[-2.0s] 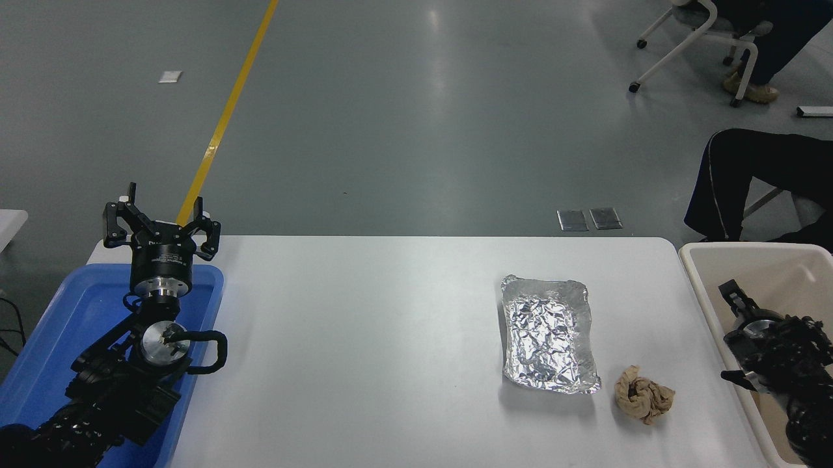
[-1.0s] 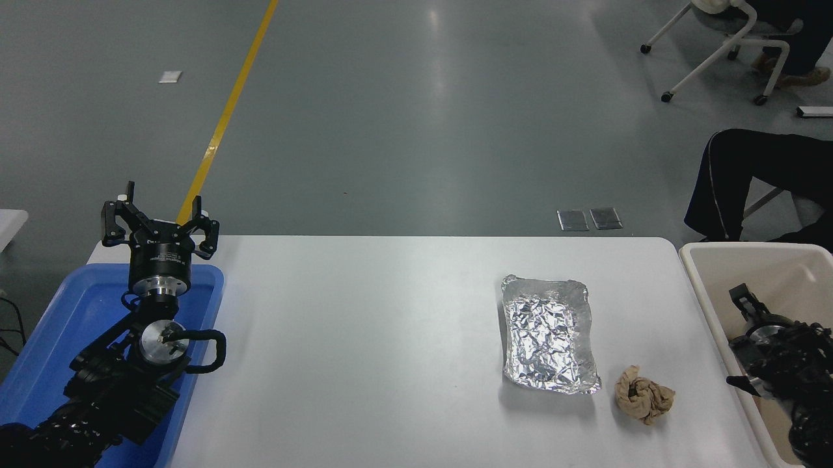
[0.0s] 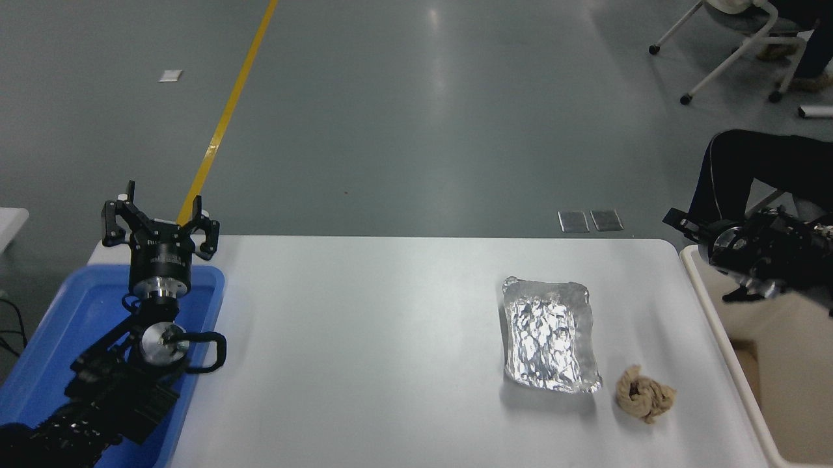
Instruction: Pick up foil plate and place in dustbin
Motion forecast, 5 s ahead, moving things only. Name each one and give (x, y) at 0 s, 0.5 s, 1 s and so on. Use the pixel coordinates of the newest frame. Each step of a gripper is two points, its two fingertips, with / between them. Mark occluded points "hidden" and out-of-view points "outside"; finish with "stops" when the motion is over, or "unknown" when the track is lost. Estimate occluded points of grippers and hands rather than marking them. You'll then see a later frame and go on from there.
aluminum foil tray: (548, 334) (548, 334) (548, 334) (548, 334) (548, 334) (548, 334) (548, 334) (548, 334) (551, 334) (559, 326) (583, 300)
robot's right gripper: (680, 221)/(728, 248) (631, 207)/(690, 220) (623, 234)/(691, 246) (637, 245)/(707, 258) (658, 270)/(725, 290) (630, 305)/(688, 326) (582, 320)/(631, 336) (564, 326)/(610, 339) (579, 349)/(579, 349) (580, 349)/(580, 349) (618, 314)/(618, 314)

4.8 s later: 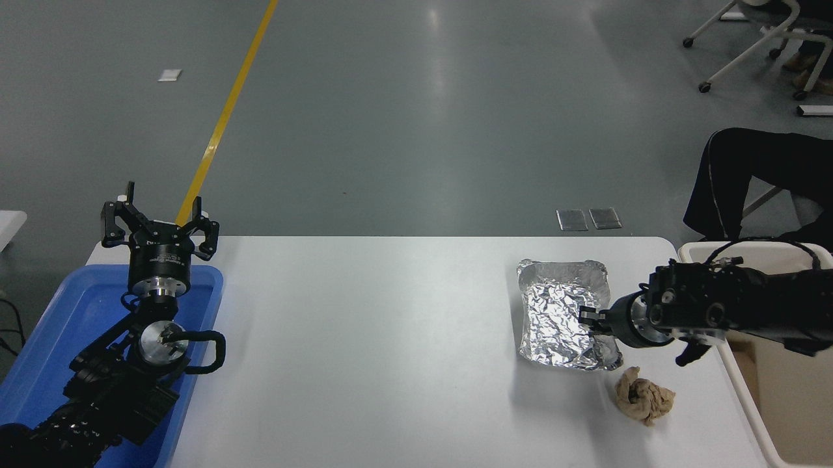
aluminum foil tray: (568, 315) (609, 276) (644, 237) (665, 203) (726, 182) (741, 227) (761, 278) hidden hidden hidden hidden
robot's right gripper: (599, 329)/(599, 329) (646, 300)/(646, 300) (683, 252)/(683, 252) (702, 226)/(702, 226) (764, 209)/(764, 209) (769, 256)/(769, 256) (793, 316)/(793, 316) (806, 324)/outside (803, 308)/outside (741, 254)/(782, 292) (638, 215)/(685, 241)

